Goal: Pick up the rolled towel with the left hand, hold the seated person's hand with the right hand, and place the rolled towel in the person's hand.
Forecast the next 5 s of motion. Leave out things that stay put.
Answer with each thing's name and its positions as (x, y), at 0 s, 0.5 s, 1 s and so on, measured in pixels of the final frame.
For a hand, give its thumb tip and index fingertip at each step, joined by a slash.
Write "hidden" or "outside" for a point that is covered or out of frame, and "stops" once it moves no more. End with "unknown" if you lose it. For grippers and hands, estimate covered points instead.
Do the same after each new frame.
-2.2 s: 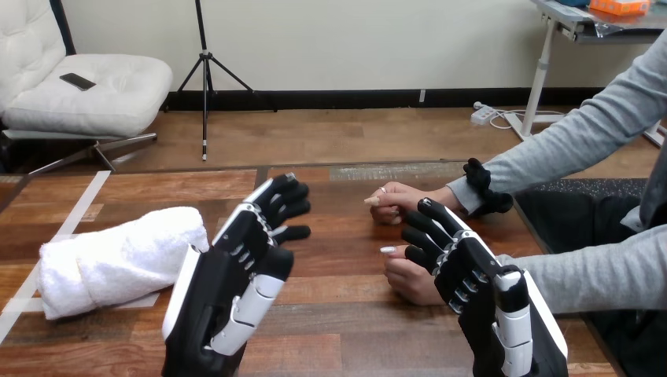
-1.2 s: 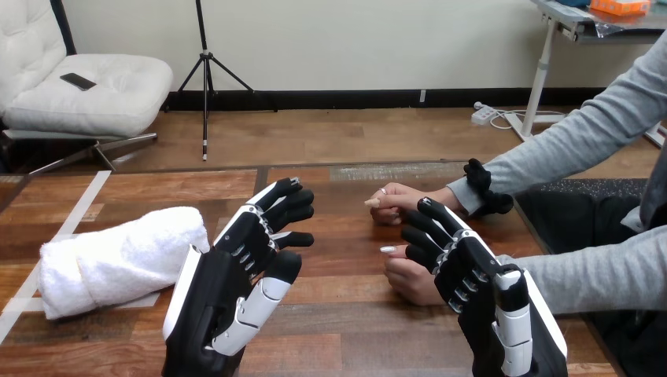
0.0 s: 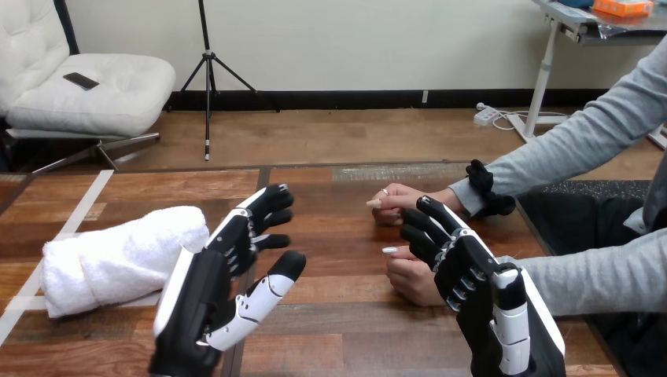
left robot hand: (299, 255)/(287, 187) (288, 256)/(262, 187) (285, 251)/(248, 172) (282, 246)/(235, 156) (279, 242)/(222, 141) (279, 239)/(221, 137) (279, 237)/(219, 133) (281, 236)/(226, 132) (284, 236)/(237, 134) (276, 239)/(236, 143) (267, 242)/(230, 155)

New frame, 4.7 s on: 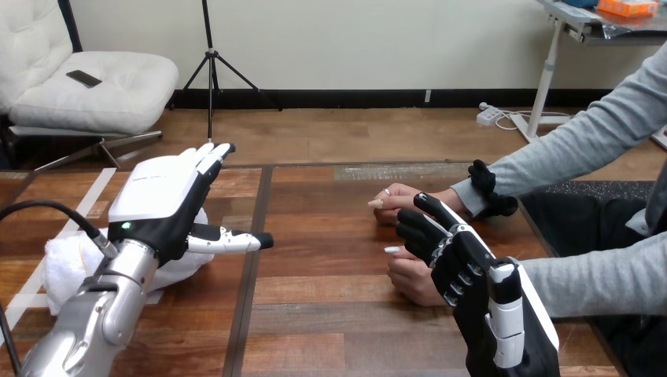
left robot hand: (272, 241)/(233, 147) (264, 244)/(227, 160) (259, 248)/(225, 167) (253, 254)/(217, 172) (246, 261)/(206, 177) (238, 262)/(197, 180) (229, 256)/(181, 176) (223, 254)/(172, 176) (222, 255)/(170, 178) (220, 255)/(167, 183) (224, 256)/(170, 188)

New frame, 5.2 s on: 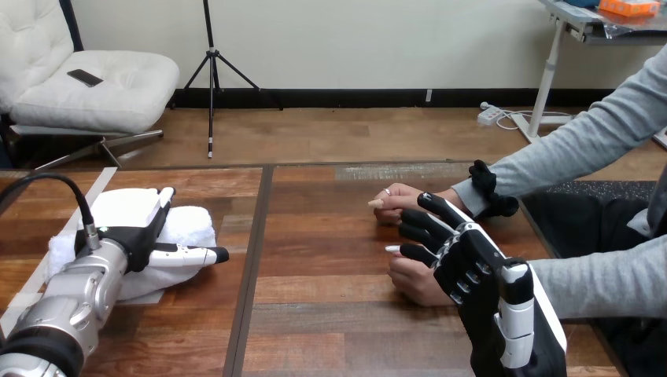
rolled white towel: (130, 259) (130, 259) (130, 258) (131, 258) (132, 258) (134, 258) (135, 261) (137, 264) (147, 260) (163, 250) (180, 238)
left robot hand: (227, 255)/(173, 191) (227, 253)/(172, 192) (227, 252)/(171, 192) (218, 261)/(172, 197) (203, 276)/(174, 207) (192, 288)/(175, 215) (194, 288)/(176, 215) (195, 288)/(177, 215) (207, 278)/(186, 207) (226, 261)/(201, 192) (242, 242)/(211, 175)
right robot hand: (516, 262)/(421, 197) (522, 261)/(423, 191) (527, 263)/(426, 191) (531, 265)/(430, 191) stops

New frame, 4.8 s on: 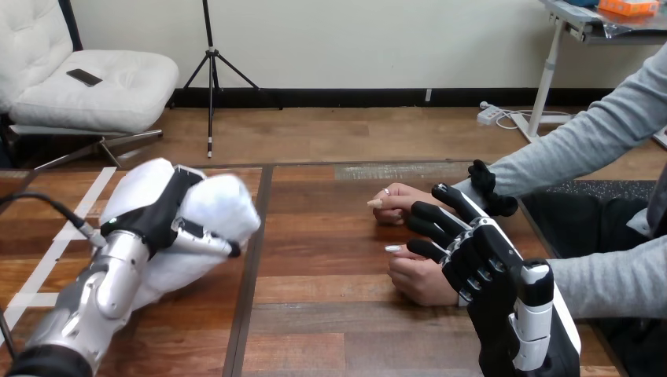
rolled white towel: (173, 244) (190, 229) (198, 233) (206, 233) (215, 232) (216, 229) (223, 236) (228, 239) (232, 241) stops
left robot hand: (238, 251)/(211, 183) (248, 228)/(211, 162) (255, 225)/(206, 160) (264, 222)/(204, 160) (272, 219)/(202, 160) (274, 213)/(192, 157) (281, 220)/(195, 163) (285, 224)/(199, 166) (289, 227)/(204, 166) (292, 229)/(208, 167) (293, 229)/(210, 166)
right robot hand: (536, 265)/(435, 190) (536, 265)/(435, 190) (535, 265)/(436, 188) (526, 264)/(435, 196) (516, 263)/(435, 203) (498, 259)/(430, 205) (486, 249)/(430, 200) (478, 240)/(435, 194) (473, 232)/(445, 188) (469, 224)/(454, 182) (461, 250)/(454, 198)

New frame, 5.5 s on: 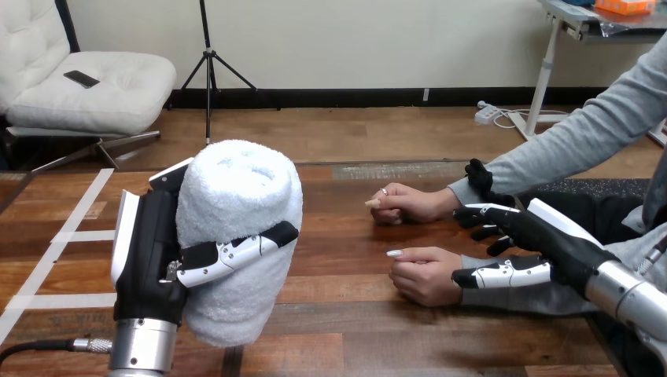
right robot hand: (453, 277)/(454, 213) (461, 293)/(459, 219) (466, 301)/(465, 226) (473, 308)/(465, 233) (476, 311)/(464, 238) (478, 313)/(464, 243) (480, 315)/(466, 245) (479, 314)/(470, 244) (478, 312)/(472, 244) (477, 309)/(472, 243) (475, 302)/(472, 243)
person's left hand: (390, 253)/(394, 269) (391, 252)/(396, 268) (392, 251)/(396, 267) (391, 250)/(396, 266) (388, 251)/(394, 267) (386, 253)/(392, 268) (378, 258)/(386, 272) (372, 263)/(382, 275) stops

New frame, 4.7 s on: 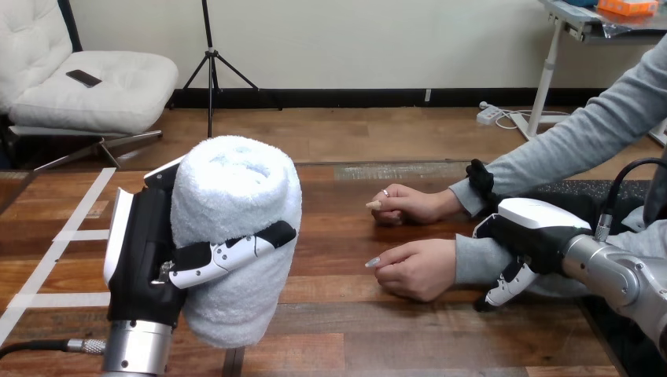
rolled white towel: (236, 240) (233, 240) (232, 240) (229, 238) (230, 238) (230, 238) (230, 238) (231, 237) (236, 233) (246, 224) (257, 216)
left robot hand: (293, 228)/(207, 161) (291, 228)/(205, 160) (290, 228)/(204, 160) (288, 227)/(201, 159) (288, 227)/(202, 159) (288, 226)/(202, 159) (289, 226)/(202, 159) (289, 225)/(203, 159) (292, 220)/(208, 156) (300, 211)/(220, 151) (308, 202)/(233, 146)
right robot hand: (476, 307)/(472, 243) (474, 299)/(471, 243) (469, 295)/(470, 242) (460, 283)/(468, 238) (457, 278)/(468, 235) (455, 273)/(468, 231) (452, 268)/(468, 227) stops
person's left hand: (368, 263)/(378, 275) (367, 263)/(377, 275) (367, 265)/(377, 275) (364, 260)/(374, 272) (365, 246)/(373, 259) (367, 232)/(373, 245) (369, 218)/(372, 232) (370, 218)/(373, 232) (369, 218)/(372, 232) (367, 218)/(368, 233) (366, 218)/(365, 233)

